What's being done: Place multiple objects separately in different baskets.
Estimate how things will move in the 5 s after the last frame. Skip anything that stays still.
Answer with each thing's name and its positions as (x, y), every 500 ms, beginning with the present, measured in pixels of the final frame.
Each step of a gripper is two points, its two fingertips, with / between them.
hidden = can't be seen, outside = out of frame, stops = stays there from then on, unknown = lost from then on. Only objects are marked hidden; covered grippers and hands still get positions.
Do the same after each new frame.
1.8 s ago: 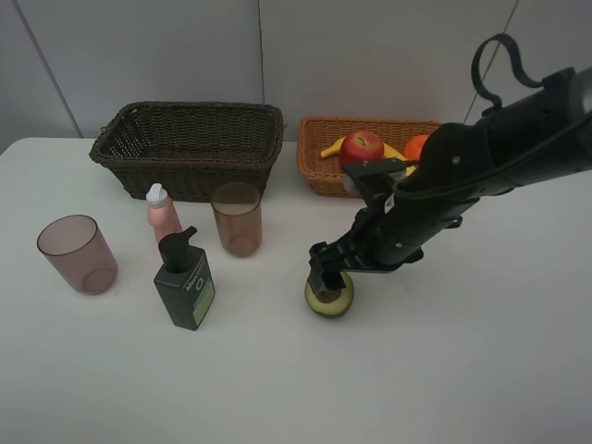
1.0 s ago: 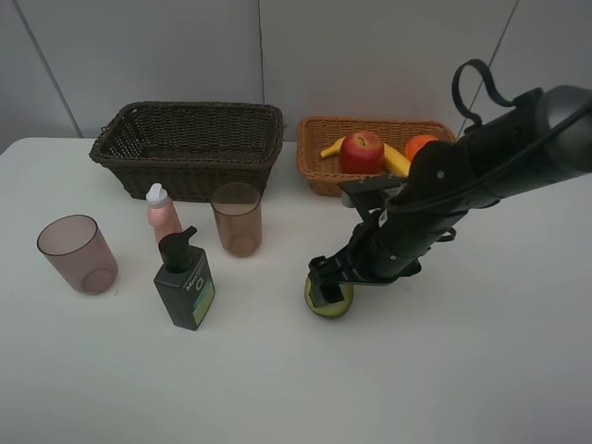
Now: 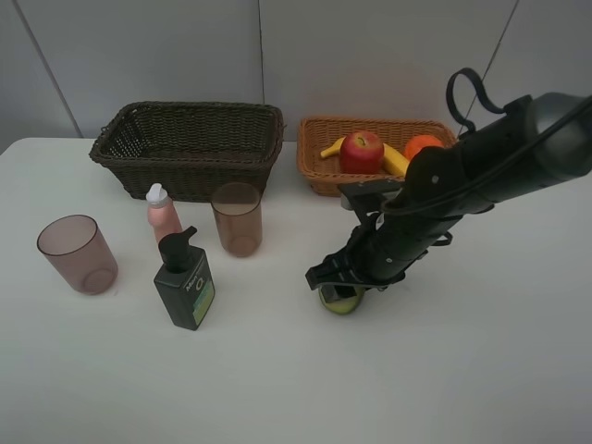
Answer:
avocado half: (341, 291) (342, 292) (342, 289) (339, 255) (374, 177) (413, 123) (407, 135) (405, 136) (408, 151) (403, 156) (401, 156)
right gripper: (334, 300)/(352, 282) (334, 300)/(353, 283) (334, 297)/(353, 280) (330, 266)/(351, 247) (364, 189)/(386, 170) (402, 132)/(424, 118) (397, 144)/(417, 132) (394, 148)/(417, 135) (388, 151)/(424, 134) stops

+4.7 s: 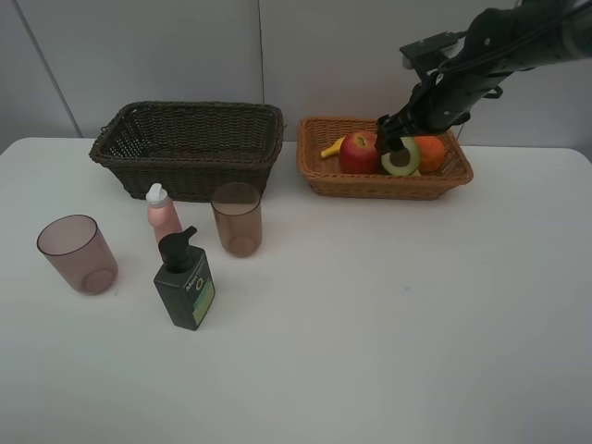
right gripper: (384, 153)/(426, 134) (384, 152)/(427, 134) (393, 141)/(445, 123) (433, 130)/(501, 113) (479, 118)/(563, 103) (560, 212)/(586, 205) outside outside outside outside outside

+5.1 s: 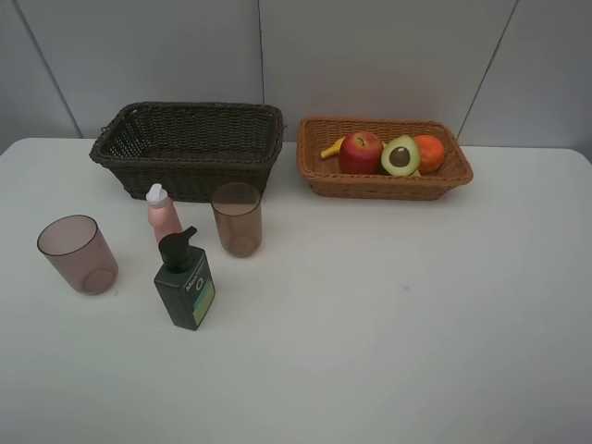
left gripper: outside outside outside outside outside outside (61, 243)/(26, 230) (96, 260)/(59, 244) (119, 279)/(81, 260) (120, 285)/(83, 264) (115, 276)/(85, 258)

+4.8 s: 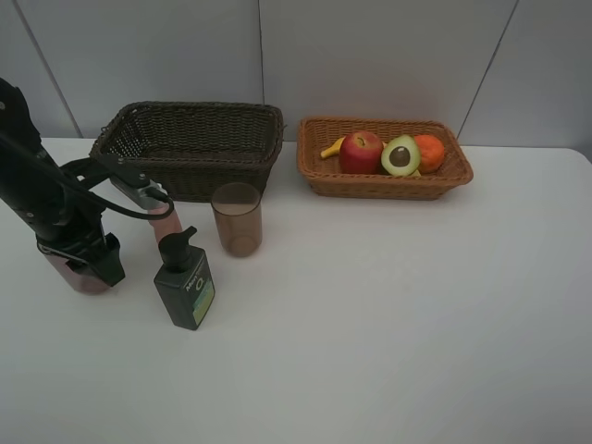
translucent pink cup: (79, 254) (87, 253) (84, 259) (58, 232) (71, 161) (86, 88) (122, 93) (132, 104) (149, 126) (168, 135) (166, 135)
left gripper: (118, 281)/(81, 262) (111, 270)/(89, 255) (107, 274)/(86, 259) (86, 247)/(64, 233) (104, 175)/(81, 163) (124, 100)/(99, 91) (159, 102)/(134, 96) (166, 113)/(141, 107) (167, 121)/(135, 112) (168, 125)/(133, 114) (167, 115)/(131, 106)

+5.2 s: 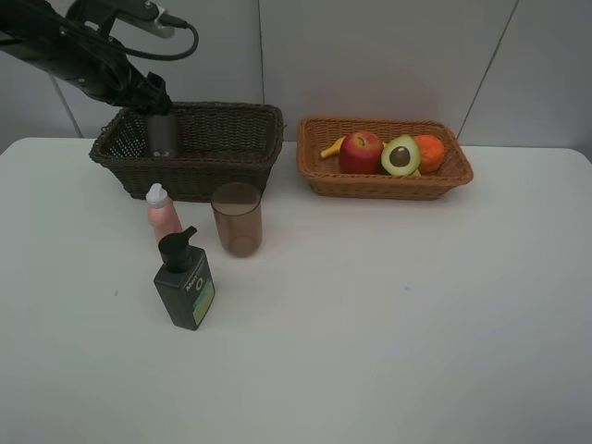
pink bottle with white cap: (165, 220) (165, 220) (165, 220) (165, 220) (165, 220) (165, 220) (166, 221) (169, 221) (168, 221) (161, 208) (150, 170)
left gripper: (166, 110)/(130, 103) (164, 113)/(112, 114) (168, 136)/(107, 134) (168, 168)/(109, 162) (178, 209)/(122, 201) (189, 227)/(136, 219) (188, 232)/(146, 226) (183, 230)/(157, 226) (183, 229)/(157, 226) (175, 215)/(147, 211) (164, 173)/(132, 167)

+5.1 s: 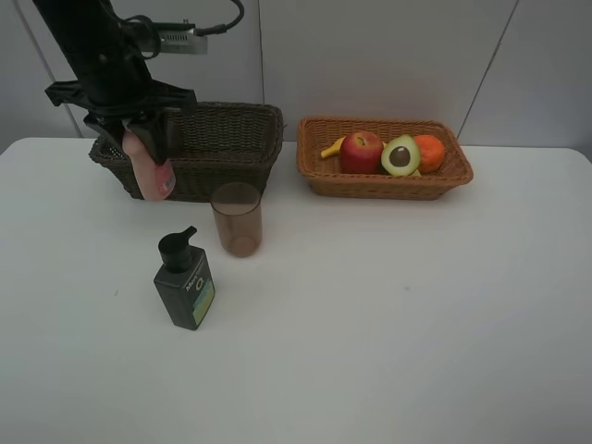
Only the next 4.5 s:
pink bottle with white cap: (147, 161) (135, 92) (160, 94) (174, 104) (178, 108) (183, 112) (201, 135) (214, 151) stops
left gripper: (161, 163)/(129, 156) (149, 96)/(116, 84) (172, 100)/(154, 89) (188, 112)/(167, 103) (192, 118)/(170, 109) (195, 119)/(171, 109) (194, 124)/(170, 110) (194, 121)/(169, 107) (192, 100)/(165, 87) (195, 99)/(151, 77)

